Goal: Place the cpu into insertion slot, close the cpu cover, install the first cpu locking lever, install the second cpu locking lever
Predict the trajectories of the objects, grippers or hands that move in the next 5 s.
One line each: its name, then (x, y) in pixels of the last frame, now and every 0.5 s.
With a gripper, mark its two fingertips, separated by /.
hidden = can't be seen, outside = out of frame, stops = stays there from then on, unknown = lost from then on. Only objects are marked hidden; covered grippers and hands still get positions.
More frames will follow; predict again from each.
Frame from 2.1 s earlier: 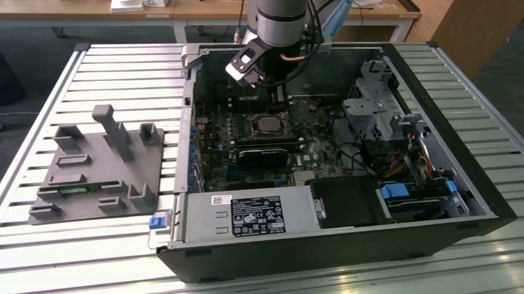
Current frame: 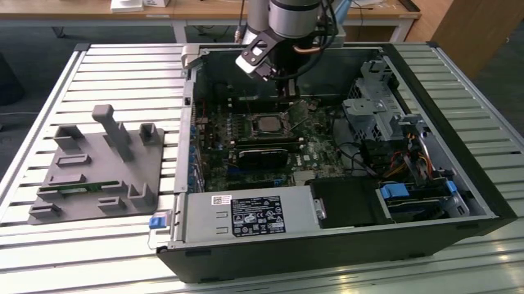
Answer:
gripper: (281, 115)/(281, 115) (286, 113)/(286, 112) (290, 112)/(290, 111) (296, 111)/(296, 111) (299, 111)/(299, 111) (303, 111)/(303, 111) (305, 111)/(305, 111) (308, 111)/(308, 111) (310, 111)/(310, 111) stops

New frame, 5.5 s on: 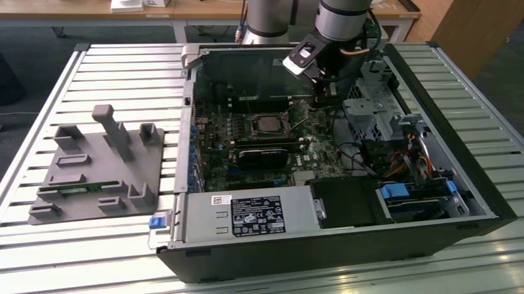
metal CPU socket cover: (297, 114) (297, 114) (296, 114) (295, 114) (292, 113) (290, 112) (288, 111) (285, 111) (269, 122) stops
gripper: (315, 112)/(315, 112) (314, 115)/(314, 115) (311, 115)/(311, 115) (306, 116)/(306, 116) (302, 116)/(302, 116) (298, 116)/(298, 116) (295, 117)/(295, 117) (293, 117)/(293, 117) (291, 118)/(291, 118) (290, 120)/(290, 119) (283, 121)/(283, 121)

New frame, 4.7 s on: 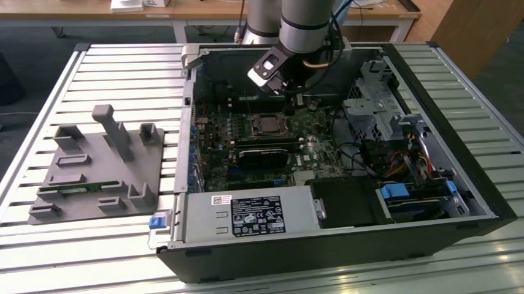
gripper: (288, 120)/(288, 120) (281, 121)/(281, 121) (277, 123)/(277, 122) (274, 124)/(274, 124) (270, 125)/(270, 125) (266, 126)/(266, 126) (263, 127)/(263, 127) stops

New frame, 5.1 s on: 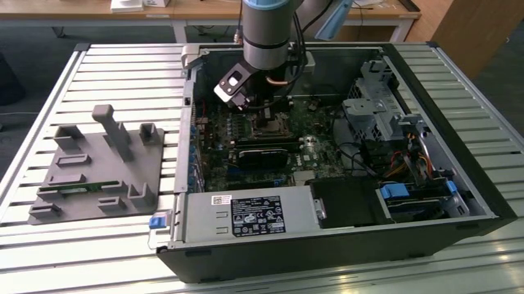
gripper: (261, 131)/(261, 131) (262, 130)/(262, 130) (262, 128)/(262, 128) (263, 125)/(263, 125) (267, 125)/(267, 125) (270, 125)/(270, 125) (271, 125)/(271, 125) stops

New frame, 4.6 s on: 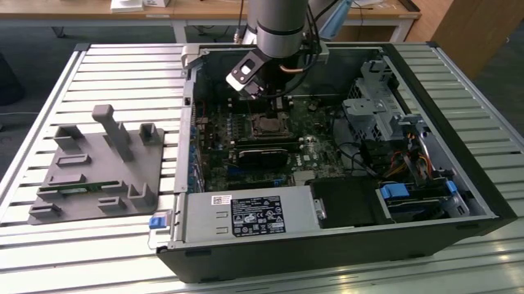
gripper: (271, 123)/(271, 123) (271, 120)/(271, 120) (272, 117)/(272, 117) (272, 114)/(272, 114) (273, 110)/(273, 110) (273, 106)/(273, 106) stops

